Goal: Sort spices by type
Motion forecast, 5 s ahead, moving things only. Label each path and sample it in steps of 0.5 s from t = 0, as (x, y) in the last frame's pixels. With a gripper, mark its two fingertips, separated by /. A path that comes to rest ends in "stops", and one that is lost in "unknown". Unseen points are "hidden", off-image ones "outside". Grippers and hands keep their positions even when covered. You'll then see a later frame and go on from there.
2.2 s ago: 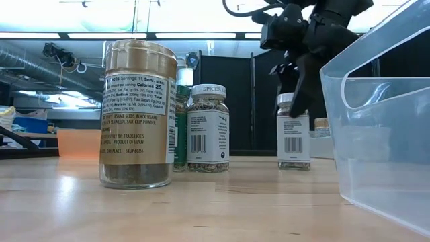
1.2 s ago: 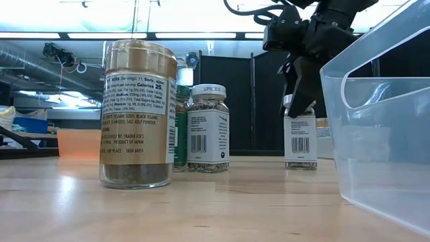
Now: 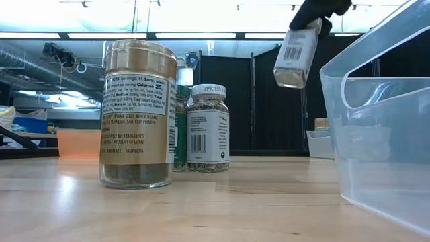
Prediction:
clear plastic bin with handles: (384, 122) (384, 122) (384, 122) (384, 122) (384, 122) (382, 122) (381, 122) (380, 122) (379, 122) (377, 122) (375, 122)
robot's right gripper: (294, 29)/(290, 43) outside outside outside outside outside outside outside outside outside/(427, 75) (363, 15)/(310, 40)

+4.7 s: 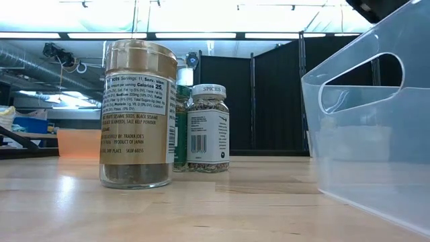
white-label spice jar: (208, 128) (208, 128) (208, 128) (208, 128) (208, 128) (208, 128) (210, 128) (212, 128) (218, 121) (229, 85) (242, 23)
robot's right gripper: outside/(395, 50) (301, 26)/(275, 45) (230, 3)/(224, 26) (199, 44)/(202, 57) (195, 81)/(199, 88) (196, 106)/(199, 110) (198, 110)/(200, 112) (198, 110)/(202, 112) (204, 106)/(208, 108) (216, 68)/(219, 74) outside/(236, 12)

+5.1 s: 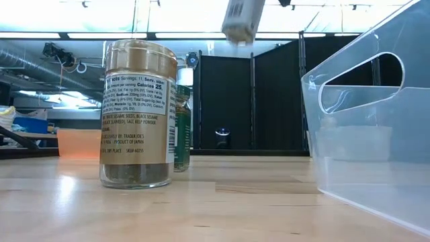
white-label spice jar: (245, 9) hidden hidden hidden (382, 32) (391, 42) (397, 61) (400, 88) (401, 101) (402, 104) (403, 107)
robot's right gripper: outside outside outside outside outside/(344, 2) outside outside/(355, 1) outside/(361, 51) outside/(360, 64) outside/(362, 83) outside/(364, 88)

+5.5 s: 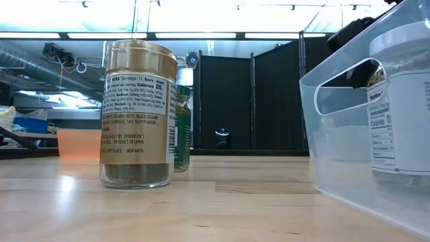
robot's left gripper: outside outside outside (184, 23)/(181, 4) (187, 60)/(180, 43) (188, 83)/(181, 68) (190, 84)/(184, 68) (187, 88)/(181, 73) (175, 111)/(169, 101) (182, 108)/(178, 98) (182, 106)/(180, 100)
robot's right gripper: outside/(355, 86) outside/(328, 38) outside outside outside/(351, 6) outside/(354, 11) outside/(356, 16) outside/(358, 19) stops

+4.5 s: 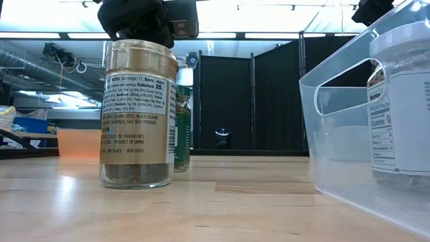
green-label spice jar: (177, 126) (178, 126) (186, 106) (180, 85) hidden (104, 113) (104, 122) (105, 132) (105, 133) stops
robot's left gripper: (182, 108)/(178, 98) (182, 106)/(180, 100) (193, 88)/(201, 80) (172, 71)/(182, 67) (128, 63)/(139, 63) (107, 90)/(120, 89) (99, 111)/(112, 110) (101, 114)/(115, 112) (101, 124)/(115, 124) (97, 125)/(118, 125) (105, 118)/(126, 116)
robot's right gripper: outside/(358, 19) outside/(359, 21) outside/(359, 22) outside/(355, 23) outside/(353, 24) outside/(352, 25) outside/(350, 26) stops

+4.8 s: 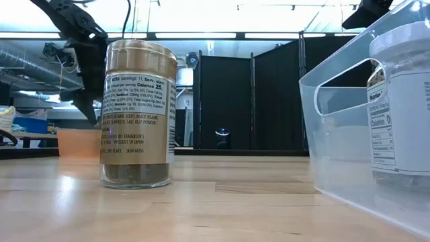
robot's left gripper: (97, 124)/(118, 124) (114, 104)/(133, 102) (147, 82)/(155, 64) (165, 9)/outside outside outside outside outside outside outside outside
robot's right gripper: outside/(347, 27) outside/(347, 26) outside/(347, 27) outside/(347, 26) outside/(346, 25) outside/(285, 7) outside outside (111, 14)/(146, 51) (110, 40)/(145, 74) (117, 51)/(151, 82)

